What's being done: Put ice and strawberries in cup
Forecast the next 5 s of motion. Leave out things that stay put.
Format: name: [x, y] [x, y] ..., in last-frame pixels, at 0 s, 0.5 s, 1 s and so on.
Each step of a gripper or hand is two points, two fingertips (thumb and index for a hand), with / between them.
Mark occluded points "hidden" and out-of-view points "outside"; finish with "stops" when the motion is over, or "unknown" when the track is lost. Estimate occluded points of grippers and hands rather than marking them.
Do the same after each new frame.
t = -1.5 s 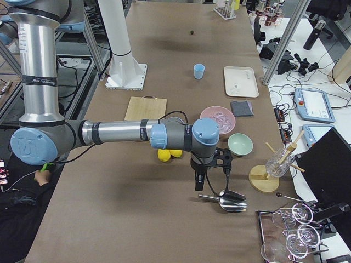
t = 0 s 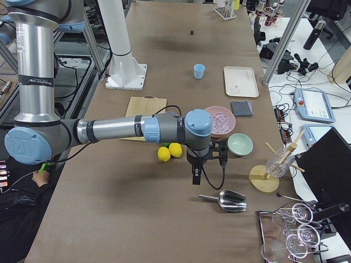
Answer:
robot's right gripper: [196, 162]/[196, 182] [196, 161]/[196, 181] [196, 159]/[196, 179] [196, 158]/[197, 177] [207, 143]/[209, 160] [212, 116]/[216, 131] [210, 103]/[215, 116] [213, 108]/[219, 119] [211, 113]/[217, 123] [209, 117]/[215, 126] [209, 119]/[214, 128]

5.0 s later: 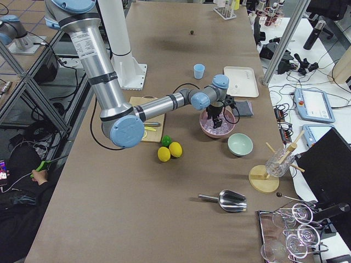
clear ice cube: [215, 125] [214, 125] [213, 119] [212, 100] [210, 81] [203, 71] [196, 65] hidden hidden hidden hidden
robot's right gripper: [209, 119]/[214, 128] [211, 122]/[213, 126] [213, 121]/[215, 124] [218, 107]/[220, 110] [213, 80]/[214, 83] [200, 65]/[201, 69] [195, 62]/[196, 65] [196, 62]/[196, 66] [196, 58]/[196, 68] [206, 63]/[207, 74] [215, 81]/[223, 91]

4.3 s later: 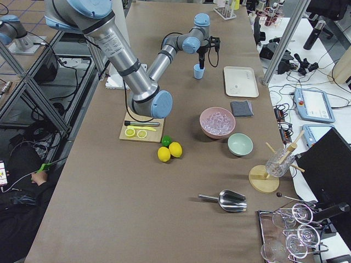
robot's right gripper: [202, 58]/[202, 69] [213, 75]/[219, 85] [219, 92]/[229, 102] [217, 107]/[228, 117] [213, 111]/[223, 120] [210, 113]/[220, 122] [208, 115]/[218, 124] [209, 115]/[218, 124] [210, 116]/[217, 123] [209, 117]/[216, 123] [211, 119]/[214, 122]

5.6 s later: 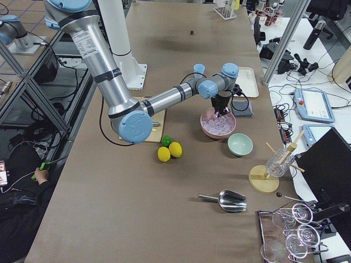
clear ice cube: [217, 115] [212, 94] [207, 78] [200, 70] hidden hidden hidden hidden hidden hidden hidden
robot's right gripper: [216, 114]/[218, 116] [216, 97]/[219, 100] [205, 73]/[206, 76] [199, 65]/[199, 68] [197, 63]/[198, 66] [199, 64]/[199, 69] [201, 59]/[201, 69] [208, 71]/[210, 81] [216, 100]/[221, 110] [227, 117]/[234, 127] [225, 117]/[233, 126]

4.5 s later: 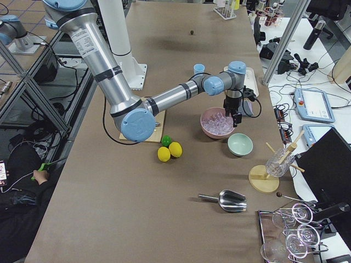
clear ice cube: [225, 126] [225, 126] [225, 126] [225, 126] [225, 126] [225, 126] [226, 127] [226, 128] [226, 123] [226, 117] [226, 110]
human hand: [37, 170]/[33, 173] [36, 169]/[32, 172] [34, 167]/[31, 171] [32, 168]/[30, 172] [30, 172]/[27, 175] [32, 174]/[27, 176] [31, 174]/[25, 177] stops
robot's right gripper: [227, 117]/[234, 127] [226, 117]/[233, 126] [222, 120]/[229, 128] [223, 124]/[229, 130] [223, 123]/[230, 130] [224, 124]/[229, 129] [224, 124]/[229, 129] [224, 126]/[229, 131] [226, 128]/[228, 130] [227, 127]/[230, 129] [227, 113]/[230, 115]

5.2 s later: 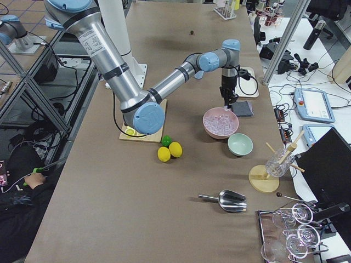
clear ice cube: [226, 108] [215, 88] [204, 67] hidden hidden hidden hidden hidden hidden hidden hidden
small dark red strawberry: [192, 32] [192, 32] [192, 32] [192, 32] [192, 32] [192, 32] [192, 32] [192, 32] [192, 32] [194, 30] [198, 27]
robot's left gripper: outside outside outside outside outside outside [204, 1]/[200, 5] [197, 20]/[194, 24] [193, 28]/[189, 32] [192, 30]/[190, 34] [192, 32]/[191, 33]
robot's right gripper: [226, 106]/[228, 108] [215, 75]/[216, 78] [204, 59]/[205, 62] [201, 63]/[202, 66] [200, 65]/[200, 68] [200, 57]/[201, 66] [205, 61]/[206, 73] [209, 74]/[211, 86] stops

